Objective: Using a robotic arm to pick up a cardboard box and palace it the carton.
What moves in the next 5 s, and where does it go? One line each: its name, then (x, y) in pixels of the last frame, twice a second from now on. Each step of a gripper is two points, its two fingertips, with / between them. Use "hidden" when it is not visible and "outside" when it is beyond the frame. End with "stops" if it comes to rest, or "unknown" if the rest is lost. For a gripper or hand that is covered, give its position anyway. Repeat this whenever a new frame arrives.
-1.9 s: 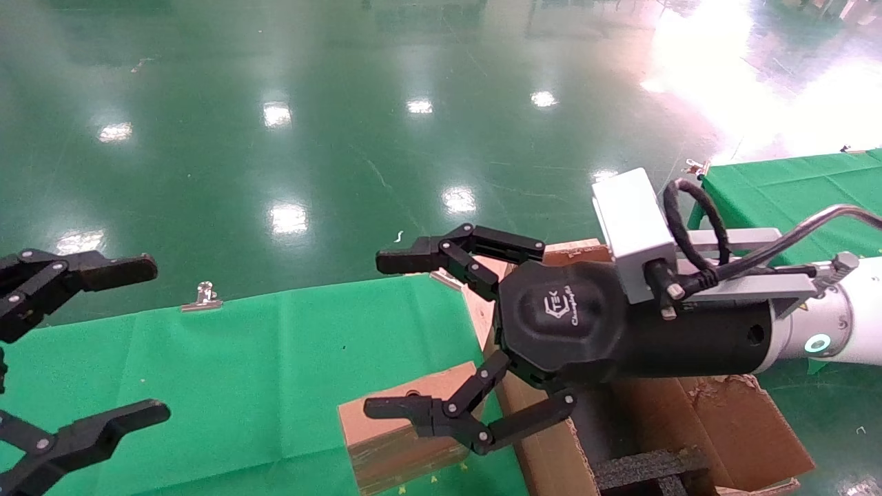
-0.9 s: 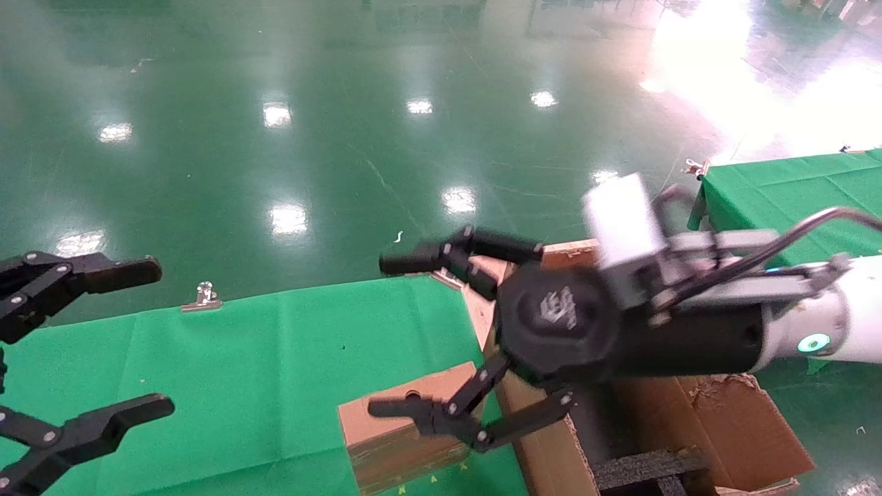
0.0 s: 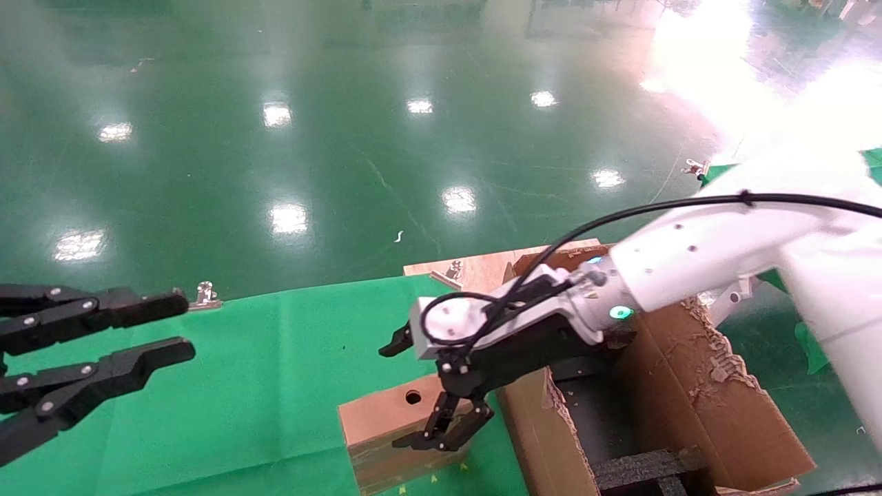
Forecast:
small brown cardboard box: (409, 428) (409, 428) (409, 428) (409, 428) (408, 428) (394, 318) (434, 240) (558, 237) (657, 287) (674, 307) (681, 319)
robot's left gripper: (117, 359)/(110, 308) (119, 338)/(117, 325) (119, 335)/(118, 328) (118, 349)/(114, 315) (108, 380)/(98, 294) (94, 403)/(81, 281) stops
robot's right gripper: (400, 429)/(388, 358) (424, 432)/(401, 370) (437, 432)/(409, 374) (432, 429)/(409, 379) (422, 418)/(409, 389) (401, 323)/(396, 307) (429, 221)/(426, 205) (581, 210)/(581, 195) (686, 274)/(688, 261) (694, 284)/(696, 272) (699, 293)/(705, 286)

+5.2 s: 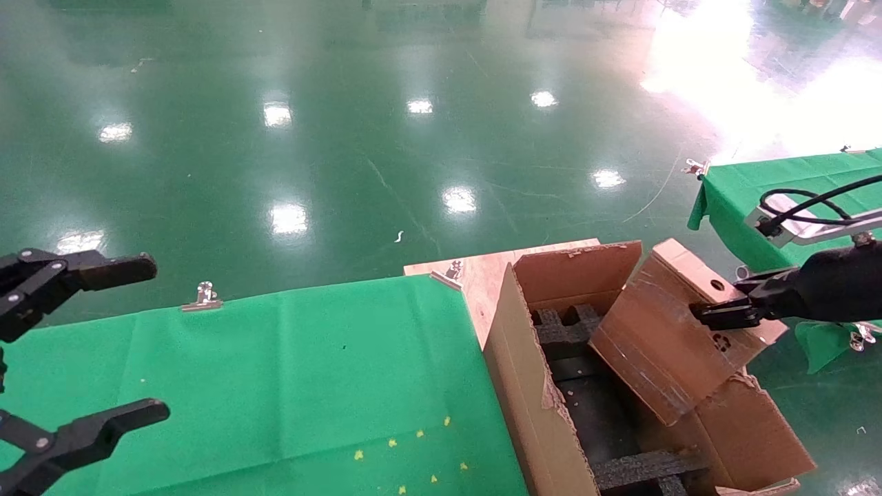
small brown cardboard box: (685, 329) (693, 331) (699, 335) (693, 347) (678, 362) (663, 374) (658, 382) (656, 389) (656, 390) (648, 397) (641, 404)
robot's right gripper: (698, 301)/(705, 295) (701, 305)/(709, 300) (710, 310)/(720, 306) (699, 321)/(710, 319) (677, 337)/(687, 335) (657, 354)/(667, 352) (650, 373)/(659, 371) (648, 381)/(656, 379) (646, 380)/(659, 376) (634, 354)/(661, 347) (576, 270)/(615, 262)

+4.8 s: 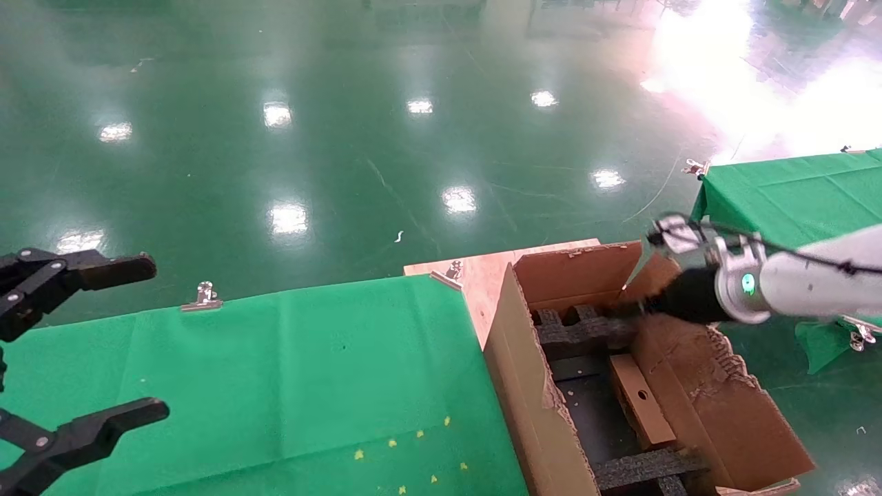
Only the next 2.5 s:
robot's right gripper: (603, 306)/(638, 298) (544, 233)/(586, 224) (526, 234)/(567, 223) (471, 267)/(507, 245) (419, 302)/(448, 261) (386, 339)/(404, 268)

